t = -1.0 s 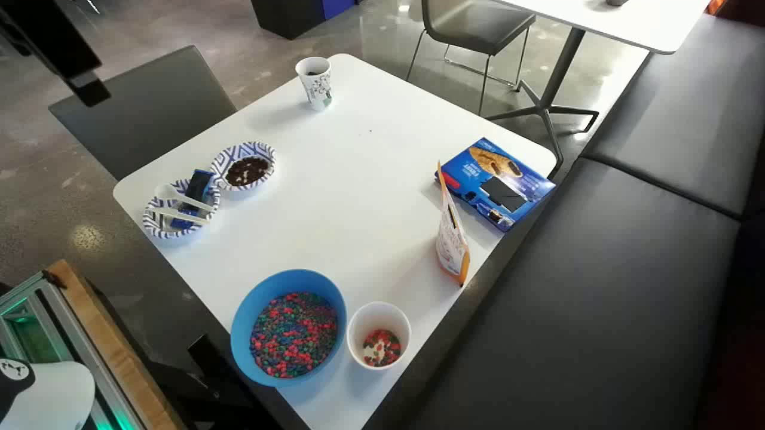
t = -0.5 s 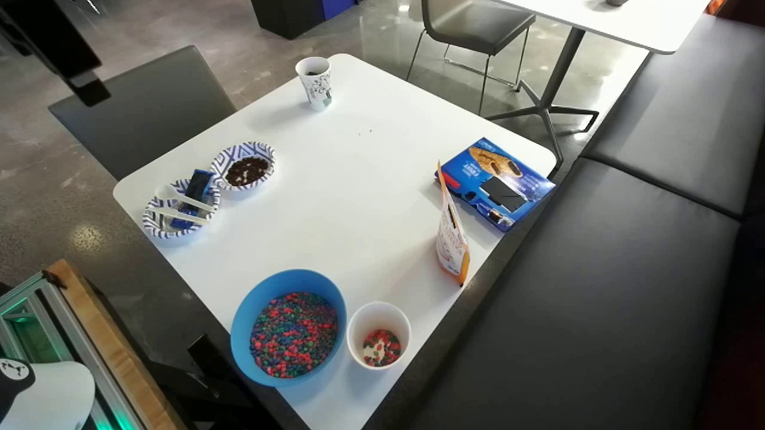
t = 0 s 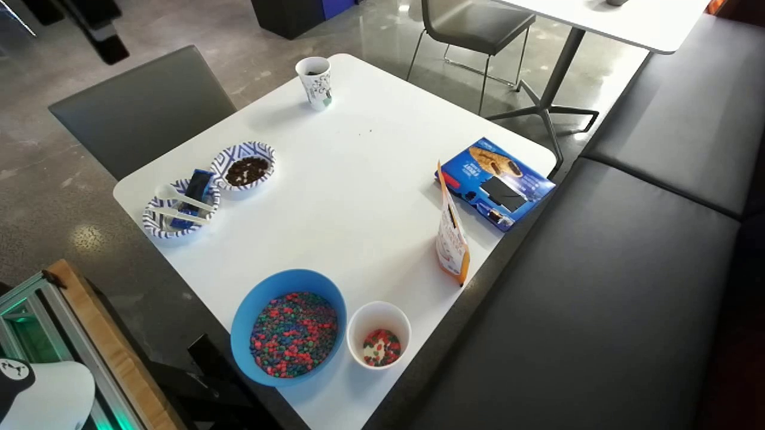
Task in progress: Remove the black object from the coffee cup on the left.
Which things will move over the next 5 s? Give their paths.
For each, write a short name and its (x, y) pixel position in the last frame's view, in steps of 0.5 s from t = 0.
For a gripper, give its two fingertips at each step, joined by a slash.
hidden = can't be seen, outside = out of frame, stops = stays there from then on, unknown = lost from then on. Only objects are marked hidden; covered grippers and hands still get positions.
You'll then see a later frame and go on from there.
gripper: (119, 63)/(58, 28) outside outside (307, 18)/(269, 12) (309, 27)/(272, 22) (309, 25)/(272, 21) (314, 27)/(278, 22) (324, 36)/(290, 31) (324, 49)/(296, 44) (329, 61)/(304, 57) (325, 68)/(306, 65)

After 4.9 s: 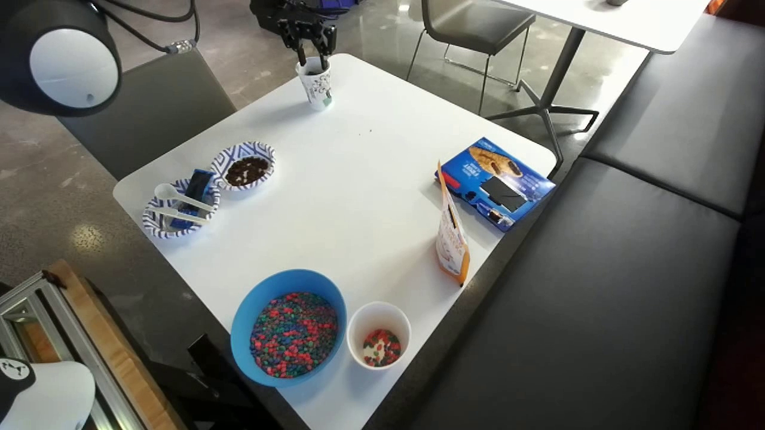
small black coffee pod: (316, 80) (316, 80) (316, 80) (316, 80) (316, 80) (314, 81) (312, 81) (306, 72) (304, 53) (331, 54) (359, 95)
gripper: (326, 68)/(306, 65) (326, 72)/(308, 70) (328, 79)/(308, 76) (326, 79)/(307, 77) (325, 84)/(308, 82) (323, 85)/(311, 84) (320, 86)/(312, 86) (310, 68)/(301, 67) (308, 48)/(299, 46) (334, 46)/(326, 44) (366, 92)/(360, 89)

